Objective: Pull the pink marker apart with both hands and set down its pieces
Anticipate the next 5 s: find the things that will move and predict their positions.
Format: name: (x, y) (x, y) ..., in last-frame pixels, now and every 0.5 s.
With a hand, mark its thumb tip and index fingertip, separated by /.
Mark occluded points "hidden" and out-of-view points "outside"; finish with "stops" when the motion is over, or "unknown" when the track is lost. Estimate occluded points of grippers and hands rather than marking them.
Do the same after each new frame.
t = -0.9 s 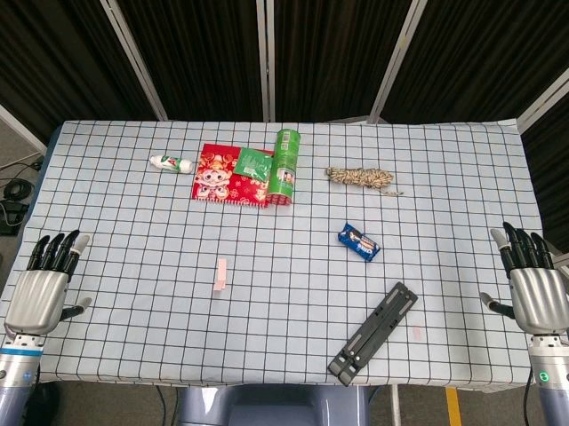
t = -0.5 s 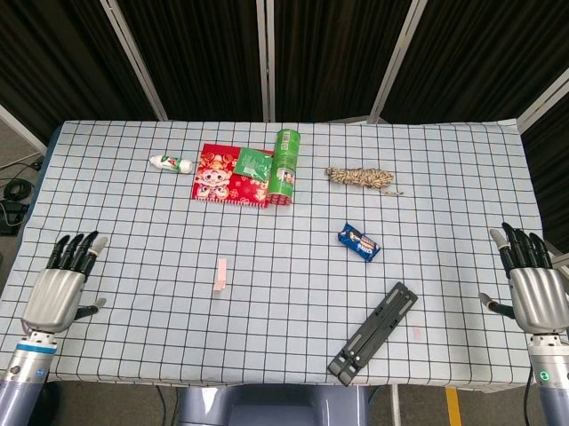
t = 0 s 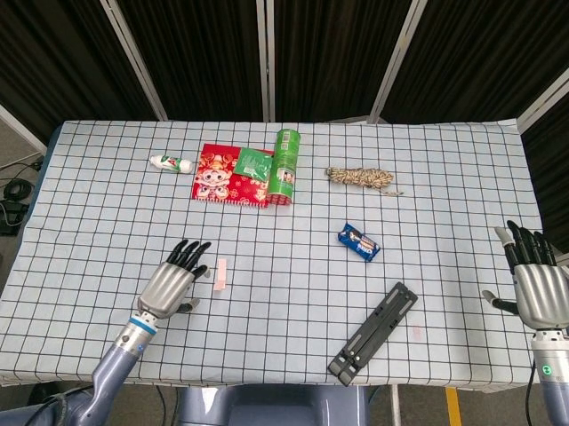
short pink paper marker strip: (220, 278) (220, 278) (220, 278) (221, 275) (222, 269) (264, 230) (298, 217) (308, 220) (317, 220) (322, 219) (323, 220)
pink and blue paper marker strip: (221, 273) (221, 273) (221, 273) (223, 272) (224, 266) (265, 229) (300, 218) (309, 221) (318, 223) (326, 223) (328, 224)
left robot hand: (197, 301)/(209, 272) (215, 292)/(223, 278) (214, 290)/(220, 278) (218, 286)/(222, 280) (220, 274)/(224, 267) (260, 233)/(264, 226) (297, 218)/(300, 214) (307, 216)/(310, 213) (316, 216)/(319, 212) (320, 215)/(324, 212) (322, 215)/(325, 212)
right robot hand: (484, 291)/(496, 228) (486, 289)/(501, 226) (484, 291)/(497, 227) (485, 291)/(498, 227) (474, 293)/(492, 228) (414, 261)/(420, 210) (357, 248)/(362, 213) (335, 243)/(342, 215) (326, 243)/(334, 220) (331, 234)/(336, 226) (331, 233)/(337, 227)

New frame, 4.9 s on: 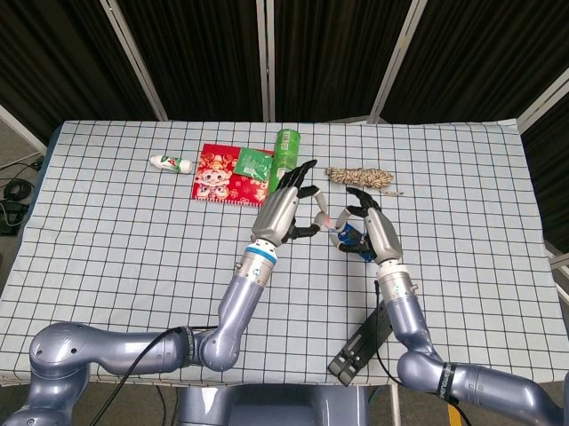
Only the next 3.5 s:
short pink paper marker strip: (323, 219) (326, 221) (327, 220) (327, 221) (317, 215) (260, 212) (229, 237) (229, 237)
pink and blue paper marker strip: (327, 224) (331, 225) (333, 227) (336, 231) (347, 241) (352, 255) (347, 272) (347, 272)
left robot hand: (321, 215)/(325, 212) (325, 217)/(328, 214) (325, 217)/(328, 214) (325, 218)/(328, 215) (314, 211)/(317, 207) (257, 209)/(260, 205) (188, 247)/(182, 179) (87, 285)/(73, 219)
right robot hand: (331, 233)/(337, 227) (331, 232)/(336, 226) (333, 232)/(338, 228) (334, 233)/(339, 230) (349, 245)/(353, 241) (356, 259)/(359, 254) (369, 272)/(368, 216) (457, 279)/(453, 219)

